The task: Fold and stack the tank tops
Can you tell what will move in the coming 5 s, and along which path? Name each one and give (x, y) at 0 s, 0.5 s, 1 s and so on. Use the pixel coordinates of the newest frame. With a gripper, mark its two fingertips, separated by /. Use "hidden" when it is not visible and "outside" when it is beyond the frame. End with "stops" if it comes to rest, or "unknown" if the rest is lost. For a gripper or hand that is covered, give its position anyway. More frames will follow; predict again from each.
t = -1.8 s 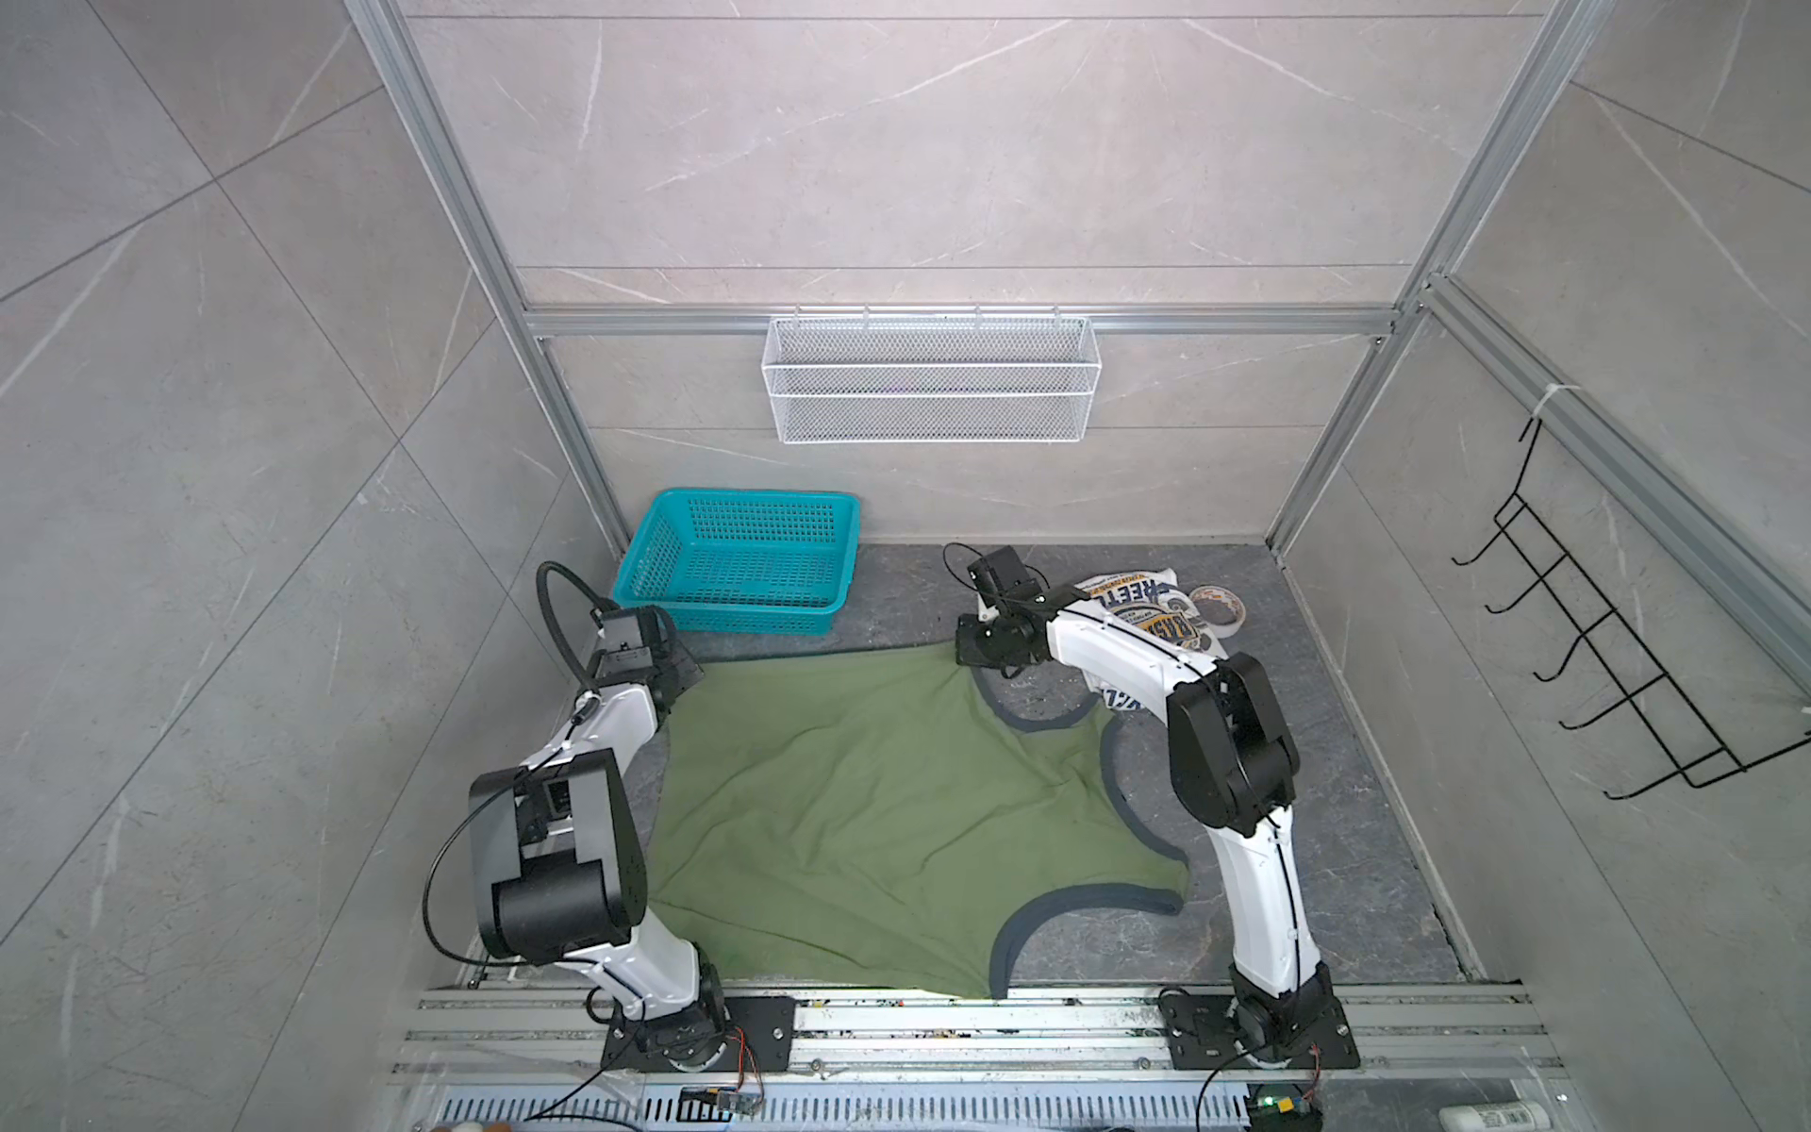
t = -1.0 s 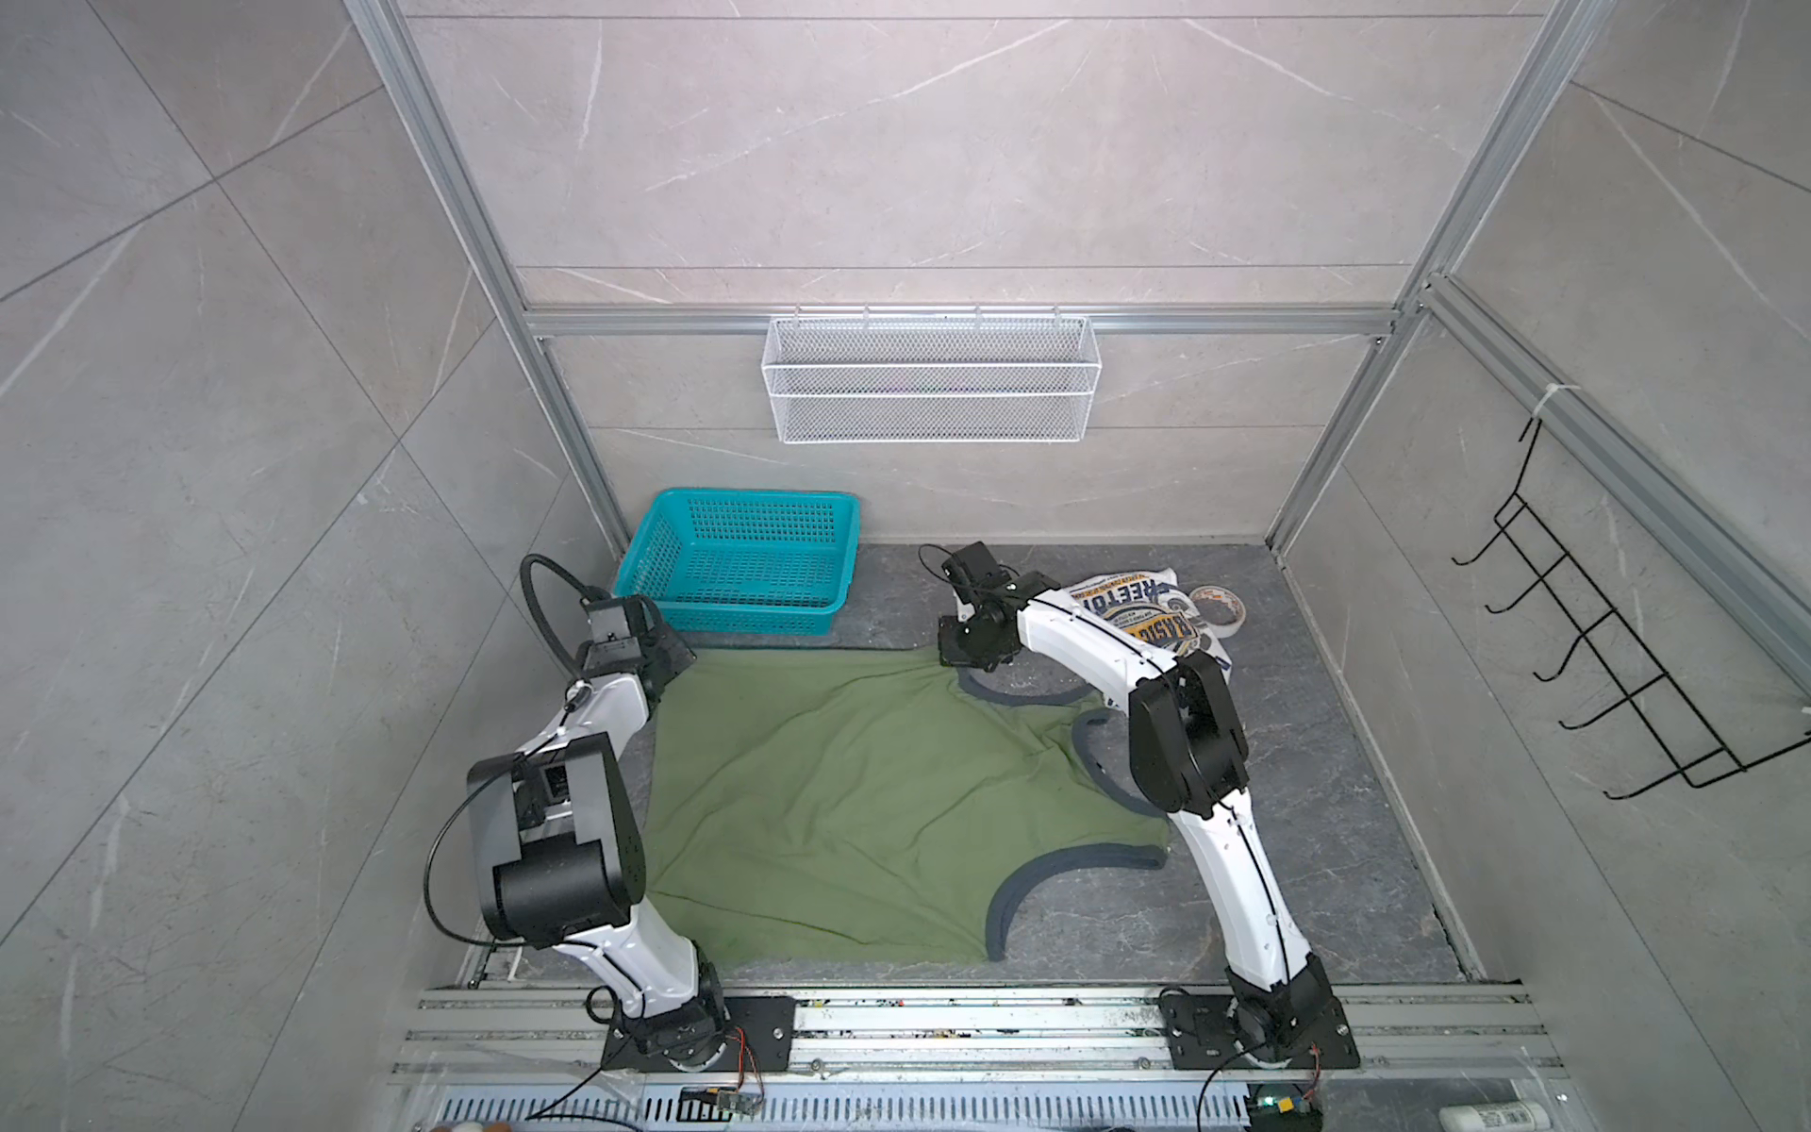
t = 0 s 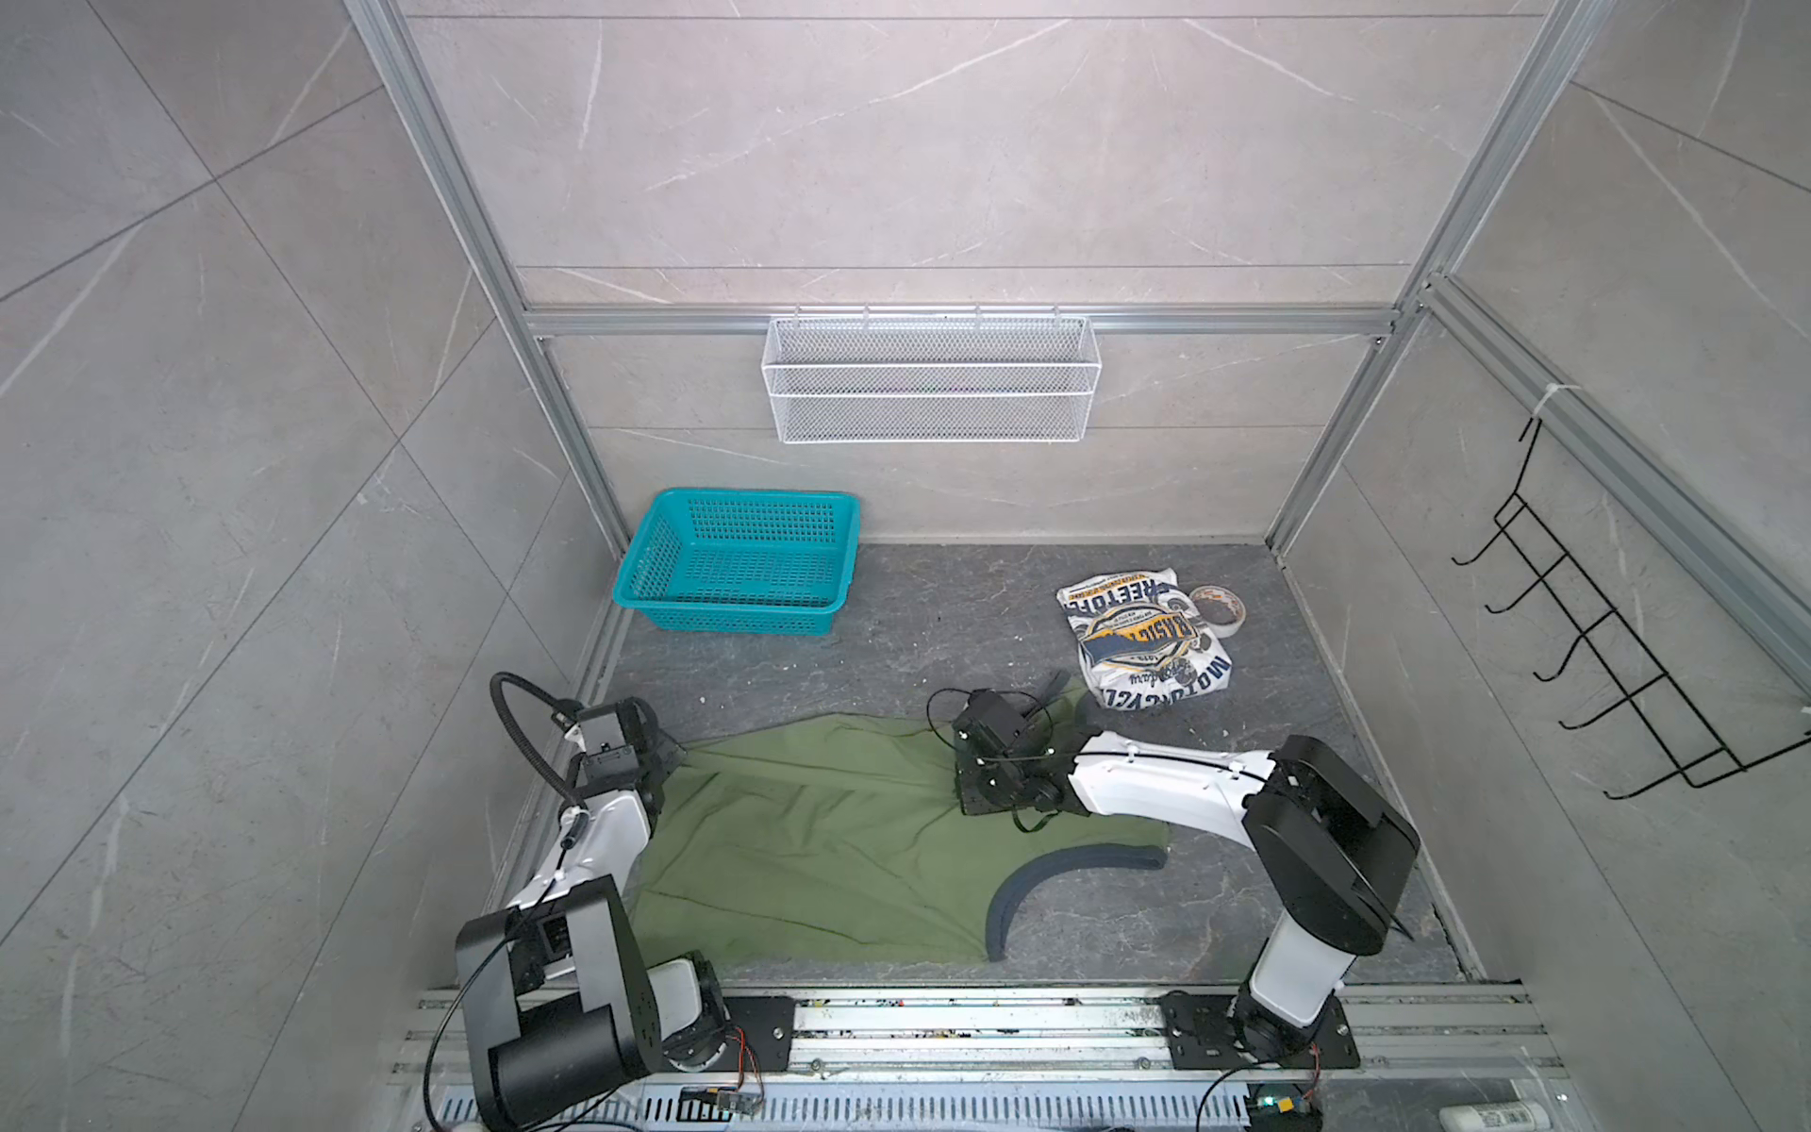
robot's left gripper: (640, 757)/(647, 749) (621, 751)/(645, 724) (658, 768)/(676, 749) (673, 755)/(673, 755) (649, 759)/(649, 759) (638, 806)/(655, 781) (699, 745)/(721, 723) (728, 787)/(750, 766) (701, 785)/(722, 762) (682, 784)/(702, 760) (677, 781)/(697, 755)
robot's right gripper: (961, 789)/(977, 788) (959, 741)/(991, 744) (953, 762)/(973, 764) (960, 758)/(961, 758) (978, 793)/(980, 793) (984, 821)/(1020, 821) (1032, 690)/(1071, 701) (1033, 682)/(1060, 690) (1077, 677)/(1079, 677) (1127, 760)/(1128, 761) (1122, 737)/(1144, 749)

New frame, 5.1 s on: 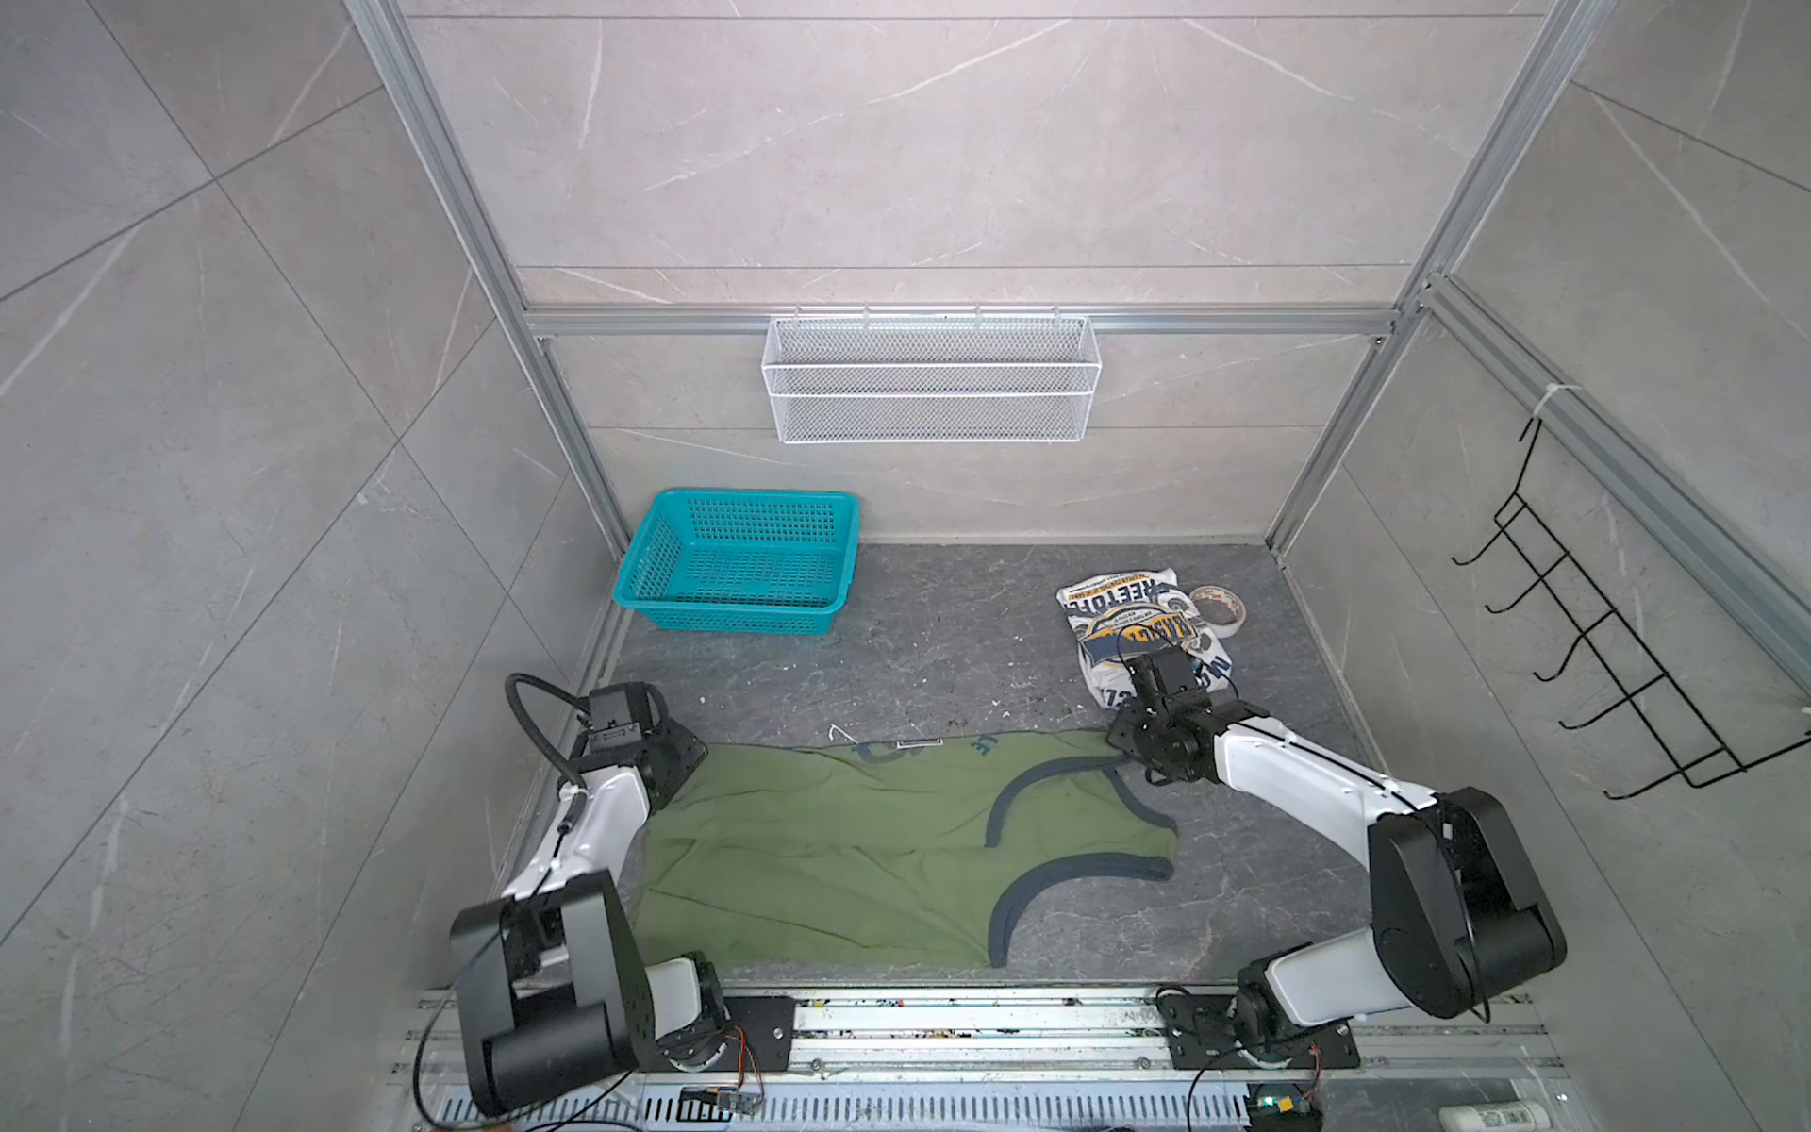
green tank top: (869, 846) (869, 845) (876, 833) (891, 801) (891, 801) (891, 801) (891, 801) (891, 797) (891, 790) (890, 777) (888, 766)
robot's left gripper: (672, 771)/(693, 744) (742, 761)/(769, 741) (734, 766)/(758, 744) (721, 722)/(747, 699) (677, 849)/(704, 817) (652, 899)/(684, 849) (667, 909)/(692, 865) (678, 875)/(684, 865) (687, 835)/(687, 835) (665, 784)/(665, 783) (656, 740)/(656, 740)
robot's right gripper: (1116, 729)/(1150, 747) (1027, 758)/(1071, 766) (1025, 741)/(1065, 753) (1042, 699)/(1084, 709) (1016, 808)/(1058, 810) (1013, 882)/(1051, 885) (995, 876)/(1024, 880) (1016, 876)/(1021, 877) (1017, 854)/(1022, 854) (1016, 787)/(1020, 788) (985, 733)/(988, 734)

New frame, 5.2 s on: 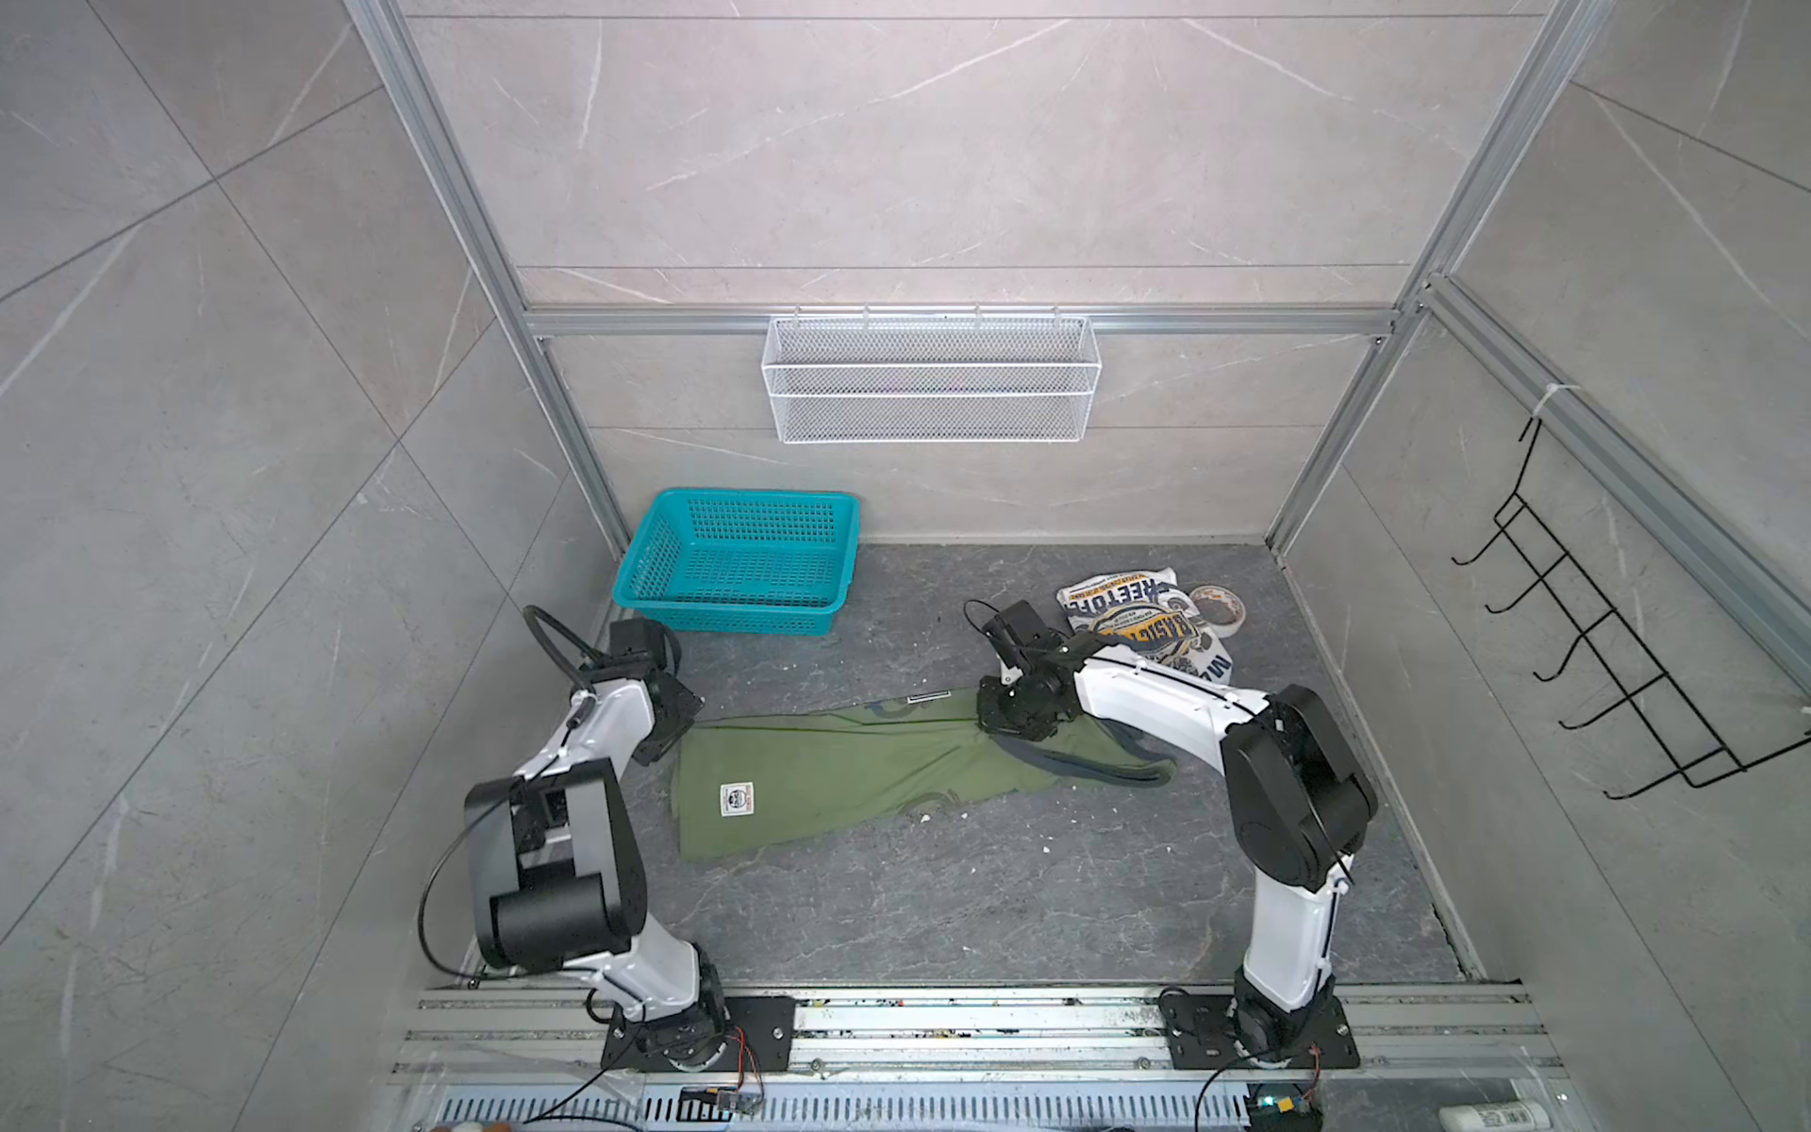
robot's left gripper: (662, 731)/(670, 722) (681, 766)/(700, 745) (684, 777)/(707, 754) (693, 764)/(701, 756) (692, 753)/(697, 748) (681, 743)/(684, 740) (660, 742)/(681, 725) (687, 701)/(727, 679) (747, 769)/(785, 751) (716, 778)/(748, 751) (713, 779)/(747, 752)
robot's right gripper: (982, 724)/(999, 727) (990, 731)/(1021, 734) (990, 739)/(1020, 742) (992, 743)/(1021, 746) (981, 736)/(1011, 740) (985, 718)/(990, 719) (967, 708)/(990, 709) (1062, 694)/(1108, 699) (1125, 764)/(1167, 778) (1145, 745)/(1151, 748) (1129, 734)/(1175, 750)

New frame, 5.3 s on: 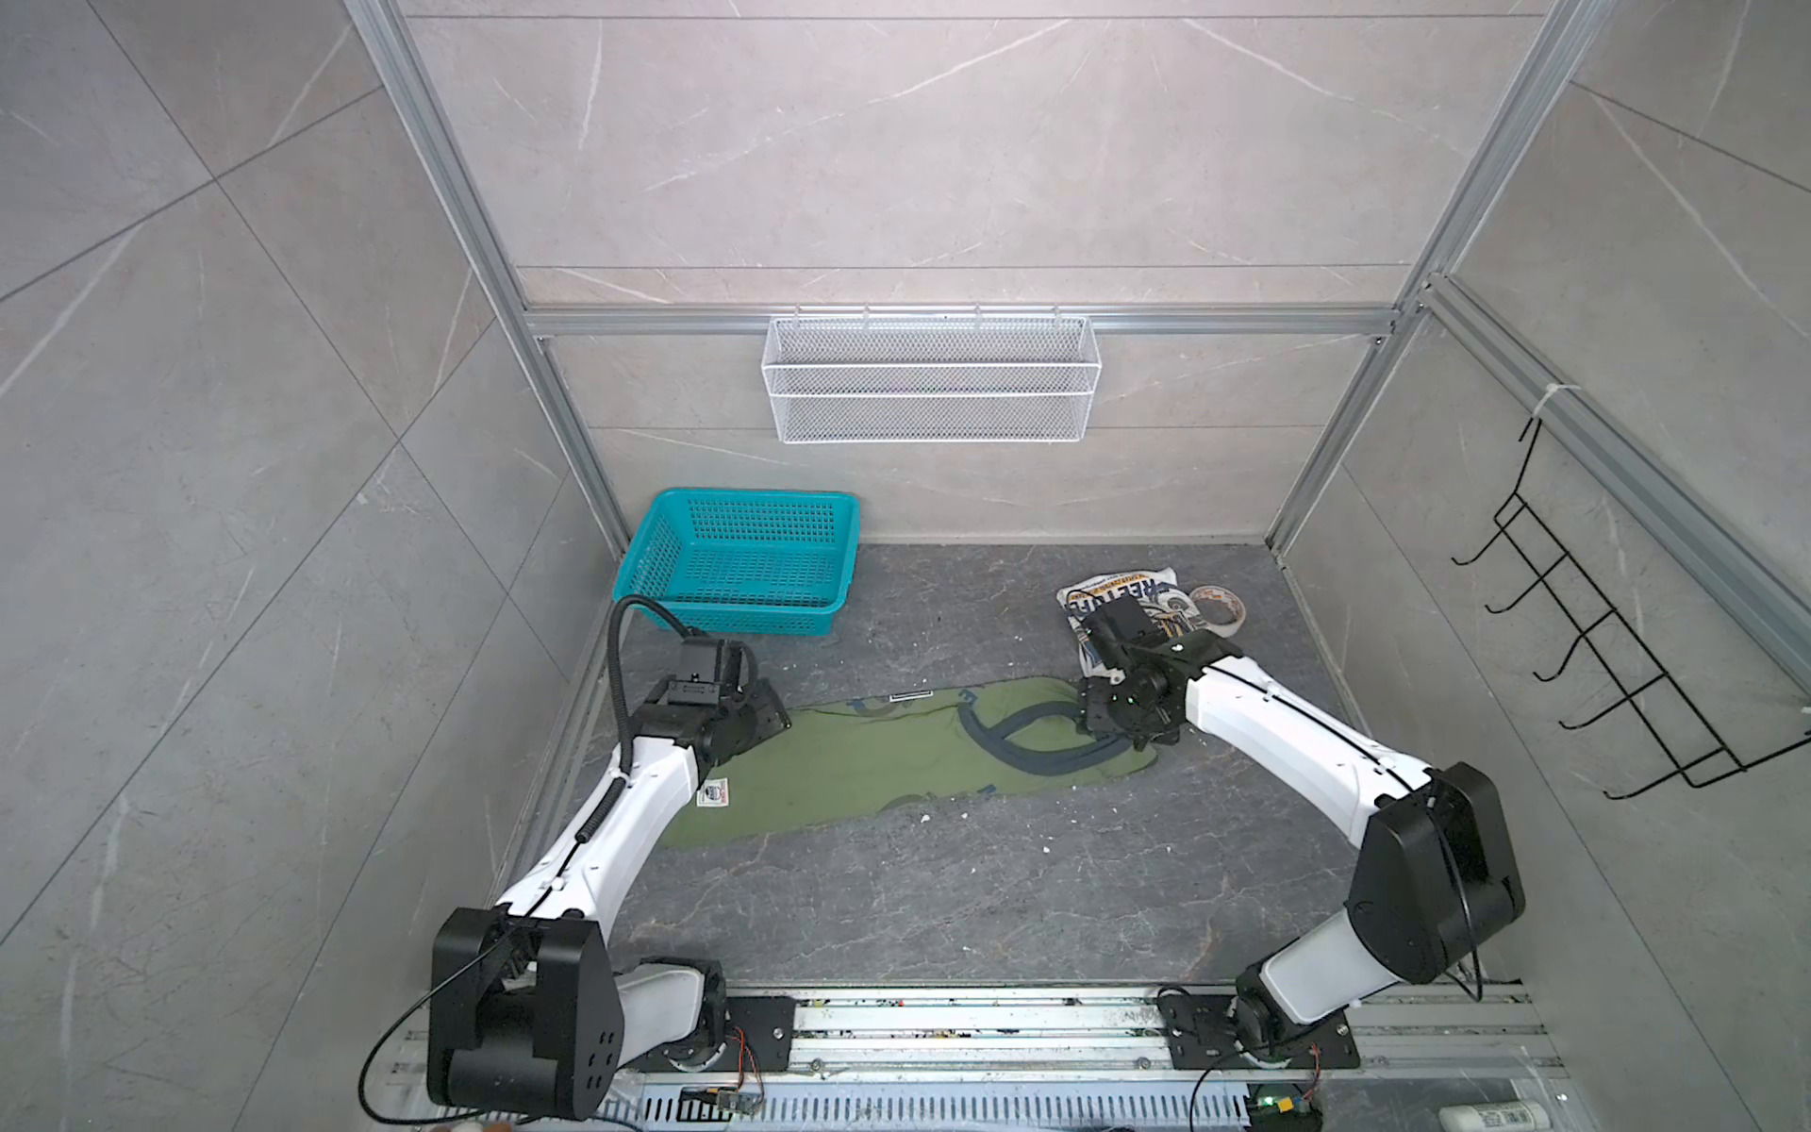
green tank top: (894, 756) (885, 765) (876, 774) (843, 832) (857, 820) (889, 806) (926, 791) (962, 775) stops
robot's left gripper: (740, 727)/(778, 706) (783, 781)/(823, 770) (811, 829)/(853, 825) (882, 868)/(925, 868) (878, 836)/(923, 833) (799, 892)/(842, 882) (897, 887)/(940, 886) (953, 876)/(996, 881) (867, 899)/(909, 894) (871, 938)/(908, 927) (894, 966)/(907, 963)
robot's right gripper: (1089, 719)/(1142, 725) (1021, 744)/(1070, 746) (990, 713)/(1035, 710) (936, 681)/(977, 672) (952, 634)/(997, 625) (911, 724)/(956, 713) (932, 674)/(974, 669) (967, 692)/(1014, 683) (1034, 820)/(1082, 824) (1032, 924)/(1073, 933) (1035, 964)/(1043, 966)

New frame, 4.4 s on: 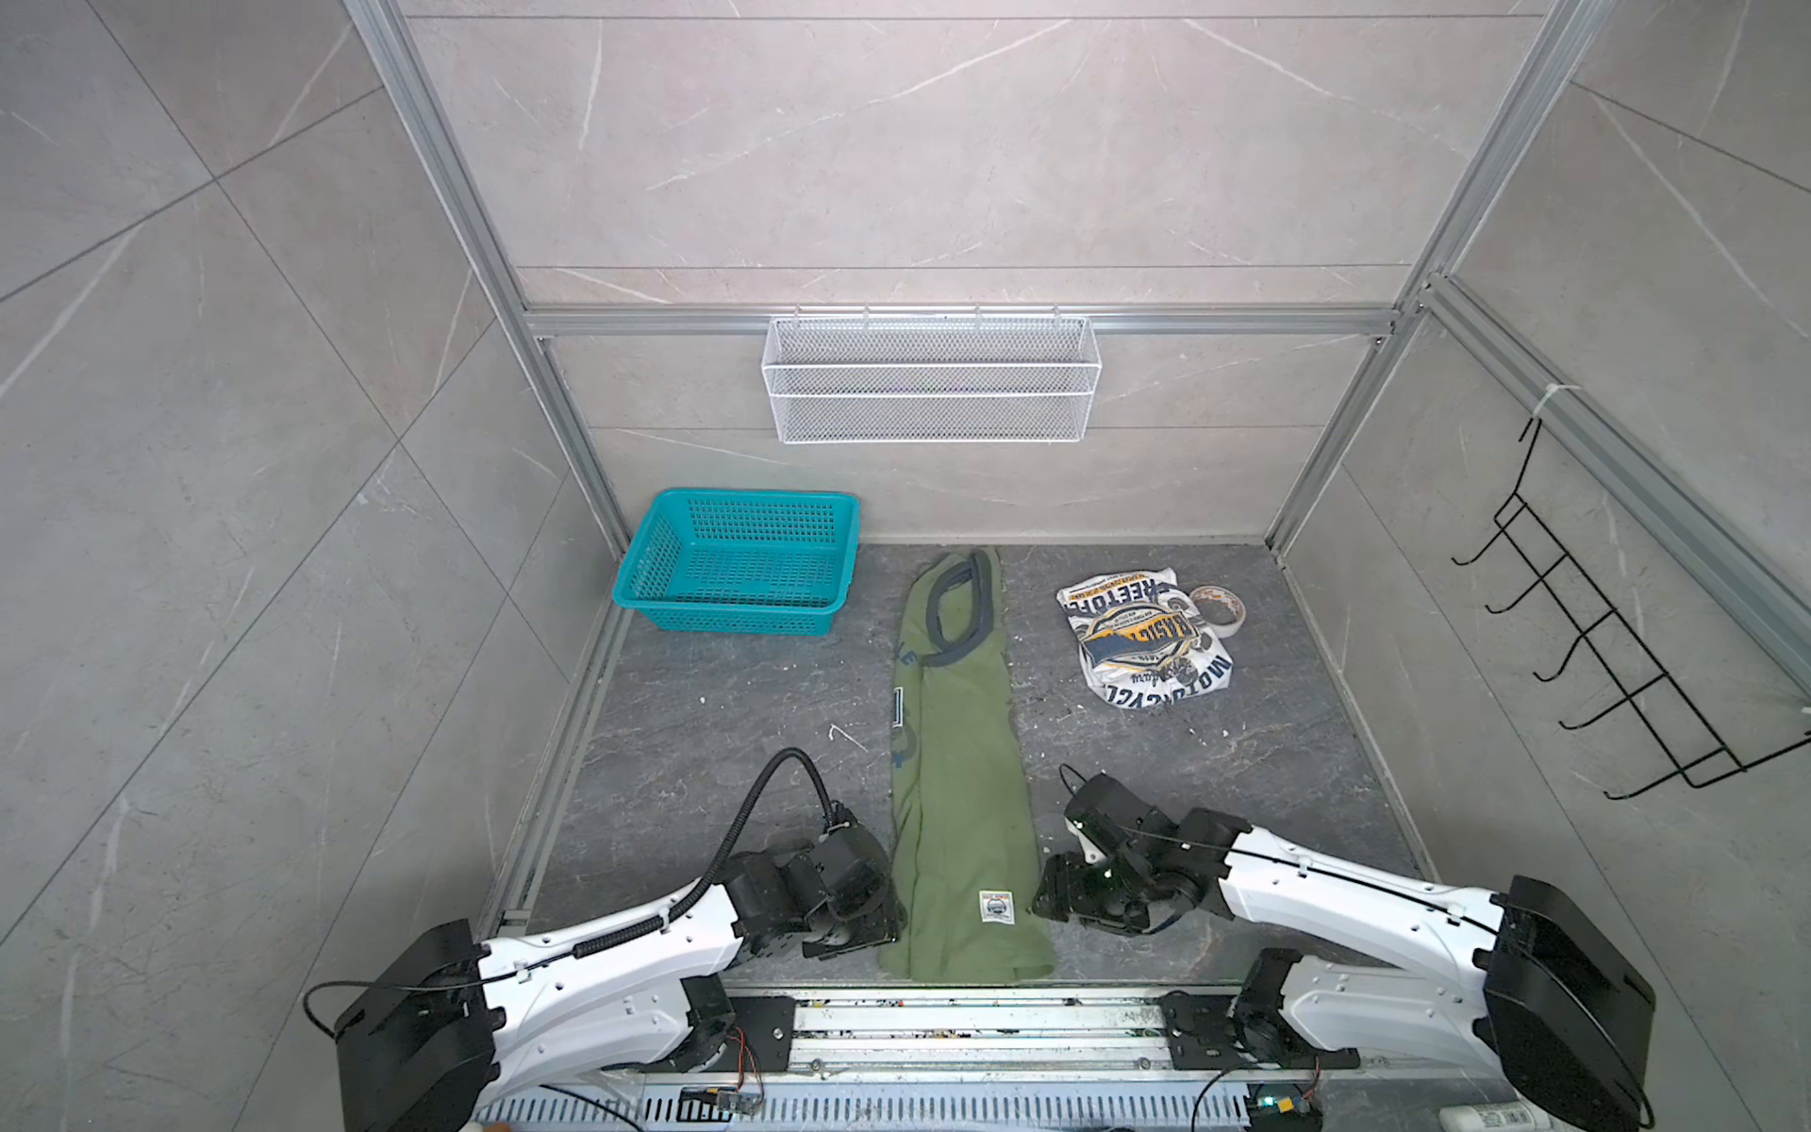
green tank top: (962, 775) (962, 775) (962, 775) (959, 704) (956, 684) (955, 679) (954, 676) (954, 676) (954, 676) (956, 681) (971, 713)
robot's left gripper: (868, 930)/(906, 920) (888, 964)/(909, 958) (914, 942)/(915, 941) (923, 764)/(924, 764) (925, 680)/(927, 678) (920, 653)/(930, 646) (887, 652)/(917, 637) (878, 765)/(910, 752) (890, 773)/(919, 760) (911, 775)/(922, 769) (910, 814)/(926, 808)
robot's right gripper: (1035, 910)/(1078, 919) (1030, 961)/(1049, 965) (1050, 950)/(1051, 951) (1035, 780)/(1036, 780) (1011, 685)/(1012, 685) (996, 662)/(1002, 664) (1006, 671)/(1045, 681) (1010, 766)/(1045, 780) (996, 776)/(1021, 787) (1010, 789)/(1011, 789) (1042, 828)/(1043, 829)

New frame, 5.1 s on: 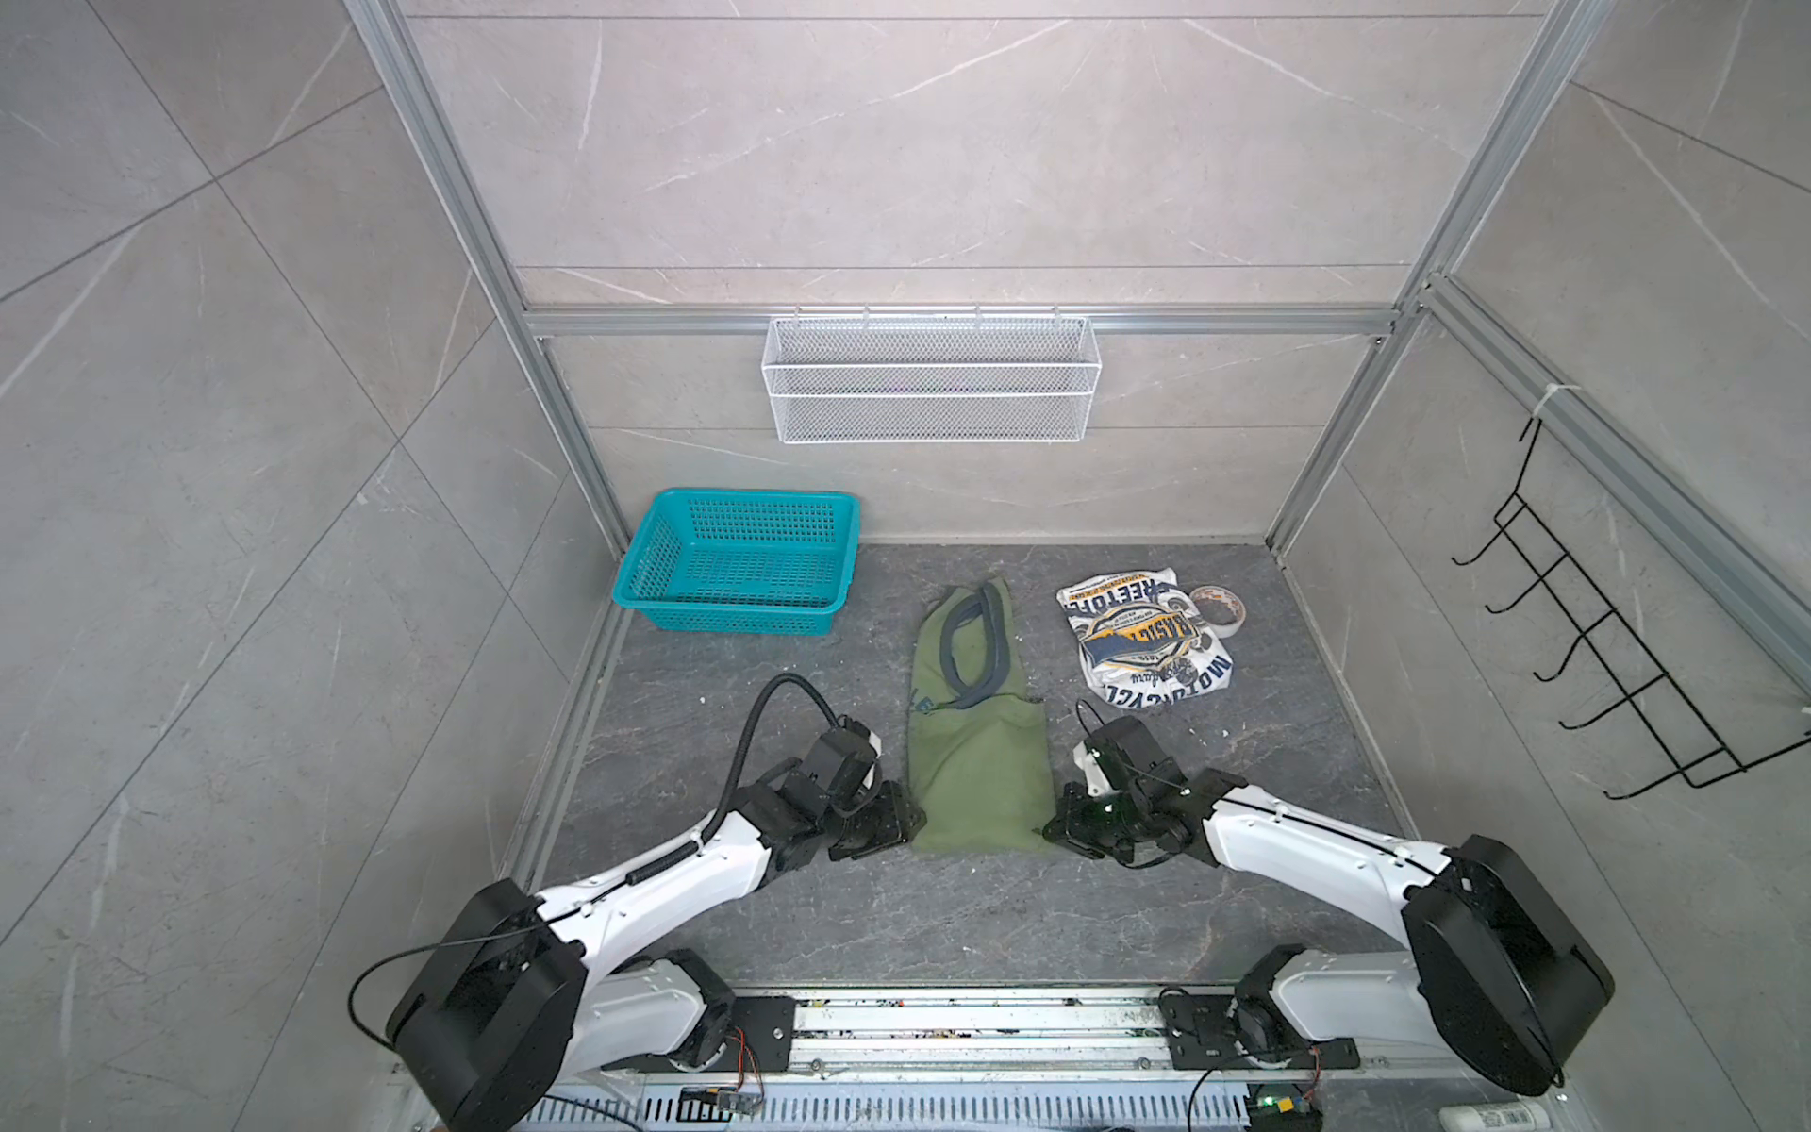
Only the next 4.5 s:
green tank top: (976, 724) (982, 733) (985, 736) (982, 736) (974, 729) (963, 715) (959, 698) (959, 674) stops
robot's left gripper: (900, 827)/(924, 818) (904, 874)/(936, 866) (925, 861)/(938, 857) (931, 855)/(931, 855) (950, 766)/(950, 766) (916, 672)/(916, 672) (918, 629)/(918, 629) (925, 602)/(933, 597) (900, 600)/(921, 590) (943, 617)/(961, 610)
robot's right gripper: (1046, 835)/(1047, 836) (1048, 849)/(1049, 850) (1052, 859)/(1053, 859) (1062, 858)/(1063, 858) (1047, 770)/(1048, 770) (1019, 689)/(1020, 690) (1007, 649)/(1008, 649) (1004, 622)/(1017, 630) (1006, 628)/(1039, 637) (967, 626)/(997, 629)

